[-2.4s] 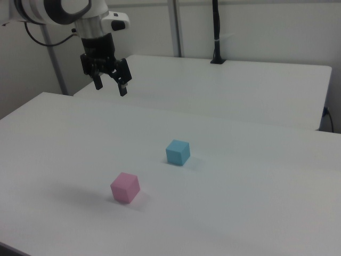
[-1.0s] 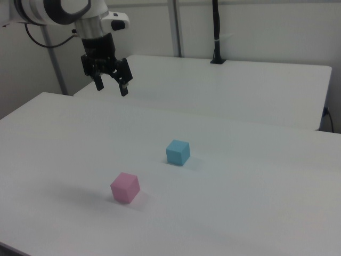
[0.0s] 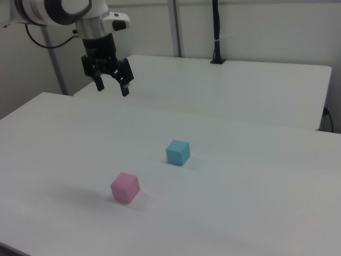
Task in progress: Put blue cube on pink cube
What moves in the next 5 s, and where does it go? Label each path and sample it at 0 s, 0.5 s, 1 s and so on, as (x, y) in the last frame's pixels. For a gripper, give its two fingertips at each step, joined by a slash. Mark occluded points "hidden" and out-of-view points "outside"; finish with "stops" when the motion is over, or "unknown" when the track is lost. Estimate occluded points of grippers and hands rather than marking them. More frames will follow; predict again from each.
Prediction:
gripper: (126, 95)/(103, 91) (126, 95)/(103, 91) (128, 97)/(104, 94) (131, 98)/(106, 94) (137, 100)/(112, 96) (146, 108)/(121, 105) (164, 121)/(140, 117) (179, 130)/(155, 126) (184, 141)/(161, 138) (185, 145)/(164, 141) (180, 150)/(161, 145)

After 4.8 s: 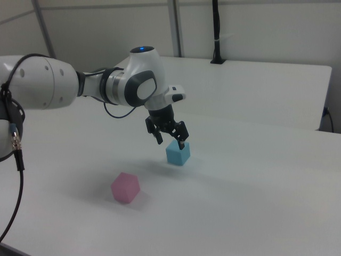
blue cube: (178, 153) (178, 153) (178, 153) (178, 153) (179, 147) (175, 139) (165, 129) (155, 118) (144, 115) (132, 124) (121, 132)
gripper: (182, 149)/(162, 144) (181, 149)/(163, 144) (182, 152)/(164, 146) (185, 153)/(167, 148) (184, 153)/(172, 150) (183, 142)/(171, 139) (172, 131)/(159, 128) (162, 120)/(148, 117) (151, 109)/(138, 106) (139, 114)/(125, 110) (127, 134)/(113, 130)

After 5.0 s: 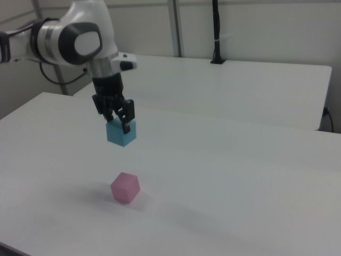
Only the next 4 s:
blue cube: (121, 131) (121, 145) (120, 160) (121, 167) (121, 170) (122, 173) (121, 174) stops
gripper: (127, 132)/(114, 128) (127, 150)/(113, 146) (126, 165)/(112, 160) (128, 168)/(114, 164) (128, 171)/(114, 168) (130, 173)/(113, 169) (132, 171)/(111, 166) (136, 138)/(117, 132) (139, 103)/(120, 97)

